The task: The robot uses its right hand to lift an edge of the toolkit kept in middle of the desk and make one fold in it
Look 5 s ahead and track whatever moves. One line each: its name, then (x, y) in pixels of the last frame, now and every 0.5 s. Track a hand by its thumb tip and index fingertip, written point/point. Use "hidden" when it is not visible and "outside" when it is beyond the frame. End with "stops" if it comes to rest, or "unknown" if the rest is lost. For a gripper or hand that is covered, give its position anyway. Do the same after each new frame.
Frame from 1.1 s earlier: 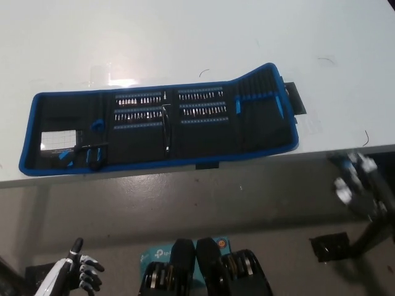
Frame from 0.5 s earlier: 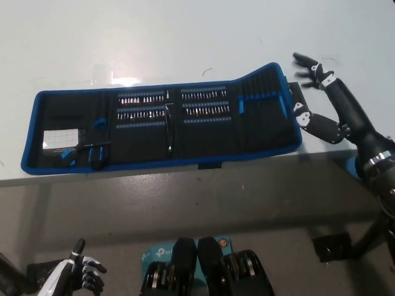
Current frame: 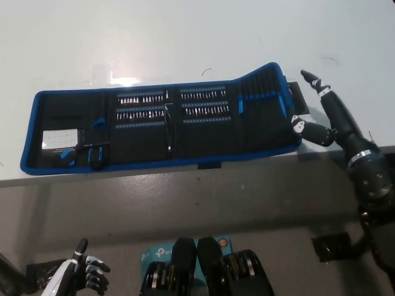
black toolkit case with blue trim: (162, 123) (161, 123) (156, 124) (145, 126) (140, 126) (120, 125) (118, 129) stops
left robot hand: (85, 239)/(110, 270) (86, 240)/(111, 271) (85, 240)/(110, 272) (84, 240)/(110, 269) (84, 239)/(110, 269) (90, 236)/(114, 267) (91, 230)/(114, 263) (93, 225)/(114, 258) (94, 225)/(115, 259) (93, 228)/(114, 262) (91, 233)/(113, 266)
right robot hand: (288, 110)/(301, 72) (275, 132)/(288, 108) (280, 122)/(282, 106) (264, 111)/(250, 110) (250, 109)/(238, 110) (191, 104)/(180, 104) (170, 141)/(161, 146) (169, 157)/(157, 153) (167, 166)/(148, 141) (161, 165)/(142, 129) (191, 130)/(176, 82)

